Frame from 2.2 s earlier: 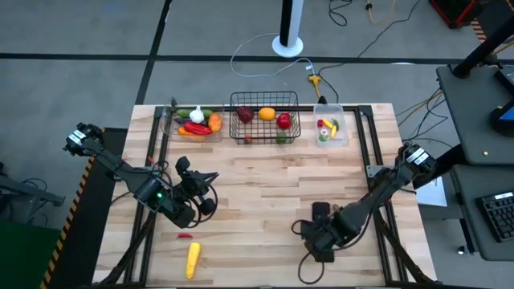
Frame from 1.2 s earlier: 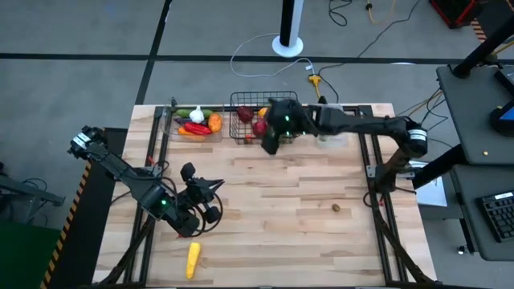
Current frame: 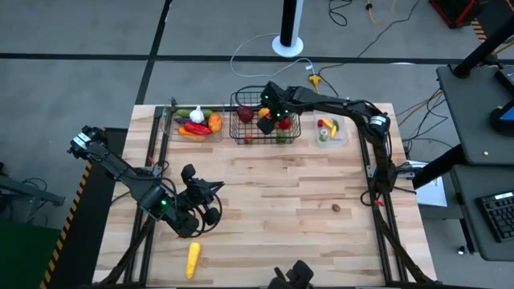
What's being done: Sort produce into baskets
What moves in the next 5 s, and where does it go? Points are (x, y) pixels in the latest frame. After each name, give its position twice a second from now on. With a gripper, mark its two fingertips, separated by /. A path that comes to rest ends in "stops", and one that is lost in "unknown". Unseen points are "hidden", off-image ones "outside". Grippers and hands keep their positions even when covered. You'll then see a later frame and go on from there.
robot's left gripper: (224, 183)/(224, 183) (224, 183)/(224, 183) (223, 183)/(223, 183) (223, 183)/(223, 183) (223, 192)/(223, 192) (202, 216)/(202, 216) (182, 230)/(182, 232) (183, 231)/(182, 238) (185, 232)/(185, 239) (185, 232)/(185, 237) (188, 232)/(188, 233)
robot's right gripper: (265, 124)/(274, 116) (264, 124)/(273, 117) (264, 126)/(273, 118) (263, 127)/(273, 117) (262, 124)/(273, 113) (264, 135)/(272, 121) (269, 164)/(272, 146) (275, 179)/(278, 159) (277, 184)/(279, 164) (278, 185)/(279, 164) (279, 190)/(279, 169)

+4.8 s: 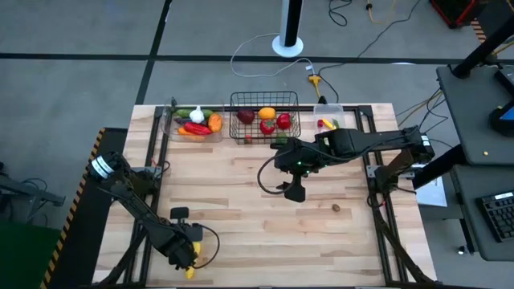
small red chili pepper: hidden hidden (221, 214) (245, 214) (248, 215) (249, 214) hidden hidden hidden hidden hidden
robot's left gripper: (185, 234)/(185, 234) (203, 222)/(203, 222) (221, 212)/(221, 213) (246, 214)/(246, 214) (252, 214)/(252, 215) (251, 214)/(251, 215) (249, 204)/(249, 212) (233, 193)/(235, 202) (229, 192)/(232, 201) stops
robot's right gripper: (278, 188)/(279, 167) (277, 199)/(276, 177) (256, 219)/(252, 196) (246, 224)/(243, 204) (246, 221)/(244, 207) (245, 214)/(245, 214) (248, 210)/(248, 210) (297, 143)/(297, 142) (328, 121)/(328, 120) (328, 124)/(328, 124) (326, 125)/(330, 123)

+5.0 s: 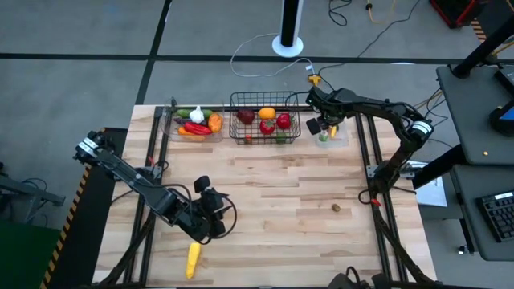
robot's left gripper: (229, 196)/(232, 204) (235, 206)/(237, 215) (243, 210)/(245, 219) stops
robot's right gripper: (326, 125)/(330, 123) (323, 124)/(329, 121) (307, 148)/(311, 144) (315, 200)/(319, 194) (334, 209)/(340, 201) (333, 212)/(338, 205) (334, 211)/(337, 207) (311, 217)/(312, 215) (281, 192)/(282, 190) (311, 134)/(313, 132) (328, 121)/(330, 120)

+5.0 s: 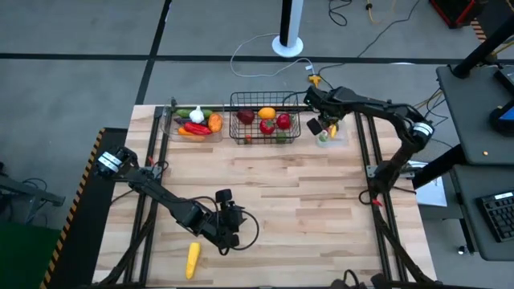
robot's left gripper: (245, 209)/(246, 217) (245, 208)/(246, 217) (244, 208)/(246, 217) (222, 225)/(225, 233) (193, 245)/(199, 252) (188, 252)/(193, 257) (185, 250)/(195, 259) (187, 251)/(198, 261) (186, 249)/(197, 257) stops
robot's right gripper: (328, 121)/(330, 120) (324, 126)/(327, 124) (323, 126)/(328, 121) (319, 120)/(326, 115) (311, 127)/(317, 122) (309, 129)/(315, 124) (308, 131)/(314, 126) (308, 131)/(315, 126) (308, 133)/(315, 128) (310, 136)/(317, 131) (311, 137)/(317, 132)

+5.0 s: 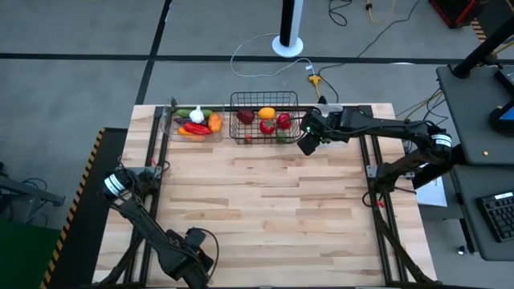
yellow squash: hidden hidden (198, 257) (199, 253) (197, 254) (196, 253) (205, 250) (217, 232) (217, 211) (224, 215) (232, 223)
robot's left gripper: (184, 246)/(195, 255) (180, 246)/(191, 255) (180, 247)/(188, 259) (191, 247)/(187, 262) (200, 246)/(193, 260) (203, 246)/(197, 259) (202, 248)/(201, 254) (219, 229)/(220, 236) (220, 206)/(223, 212) (223, 205)/(226, 212) (234, 218)/(236, 225)
robot's right gripper: (311, 137)/(317, 132) (310, 137)/(316, 131) (310, 136)/(316, 131) (310, 137)/(316, 132) (310, 137)/(316, 132) (309, 137)/(316, 133) (308, 143)/(314, 138) (289, 162)/(292, 157) (270, 175)/(272, 169) (260, 187)/(260, 181) (257, 189)/(257, 183)

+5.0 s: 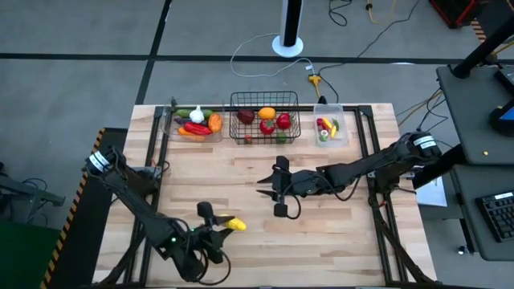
yellow squash: (232, 223) (238, 211) (236, 213) (238, 207) (240, 202) (241, 199) (231, 169) (221, 146) (210, 133) (200, 123) (191, 128)
robot's left gripper: (234, 218)/(236, 225) (240, 209)/(241, 216) (240, 208)/(241, 216) (242, 201)/(244, 209) (244, 197)/(245, 204) (244, 195)/(246, 202) (234, 170)/(238, 177) (219, 136)/(223, 141) (193, 114)/(198, 118) (192, 116)/(195, 121) (187, 112)/(193, 119)
robot's right gripper: (257, 189)/(257, 183) (257, 194)/(257, 188) (256, 207)/(256, 201) (256, 211)/(254, 198) (247, 209)/(246, 190) (240, 206)/(239, 191) (248, 185)/(250, 171) (286, 162)/(291, 151) stops

